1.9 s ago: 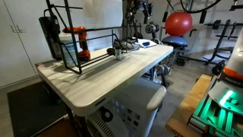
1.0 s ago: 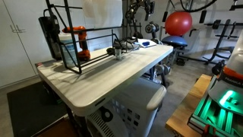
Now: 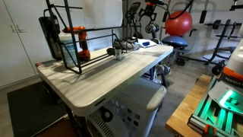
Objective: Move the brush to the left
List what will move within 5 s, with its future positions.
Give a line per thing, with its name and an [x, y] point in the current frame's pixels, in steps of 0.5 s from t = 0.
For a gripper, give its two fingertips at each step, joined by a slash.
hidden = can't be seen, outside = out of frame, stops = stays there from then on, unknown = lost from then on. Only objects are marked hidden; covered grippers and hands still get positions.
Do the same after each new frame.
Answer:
blue and white hand brush: [144, 44] [144, 44] [144, 44] [144, 44] [144, 44] [144, 44] [144, 44] [143, 44] [144, 43] [147, 40] [150, 39]
gripper: [149, 25]/[140, 22] [145, 34]/[138, 31] [144, 34]/[137, 31] [143, 40]/[136, 37] [143, 43]/[135, 40] [141, 45]/[135, 43] [140, 45]/[135, 43] [139, 44]/[137, 43] [141, 41]/[139, 40] [145, 37]/[142, 35] [150, 35]/[147, 34]

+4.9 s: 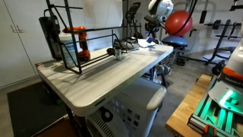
blue and white hand brush: [150, 39] [150, 41] [149, 41] [147, 40] [143, 45] [137, 47] [136, 47] [138, 49] [140, 52] stops
gripper: [148, 36]/[146, 34] [154, 34]/[152, 33] [160, 29]/[158, 27] [158, 26]/[156, 24] [152, 33]/[149, 31] [148, 32]/[144, 30] [147, 34]/[144, 31] [148, 38]/[146, 35] [153, 43]/[151, 40] [151, 45]/[150, 43] [149, 46]/[147, 44]

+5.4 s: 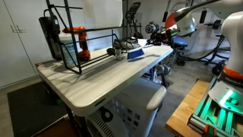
blue and white hand brush: [137, 52] [135, 51] [135, 51] [135, 51] [135, 51] [135, 51] [134, 52] [133, 54] stops
gripper: [148, 45]/[146, 42] [147, 44]/[145, 41] [146, 44]/[145, 41] [146, 44]/[145, 41] [146, 44]/[145, 41] [146, 43]/[145, 40] [146, 45]/[145, 42] [145, 47]/[144, 43] [147, 49]/[145, 40] [149, 51]/[146, 43] [153, 51]/[149, 44]

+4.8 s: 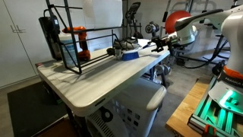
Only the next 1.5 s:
gripper: [151, 51]/[147, 44] [155, 48]/[151, 42] [155, 41]/[149, 37] [153, 38]/[146, 37]

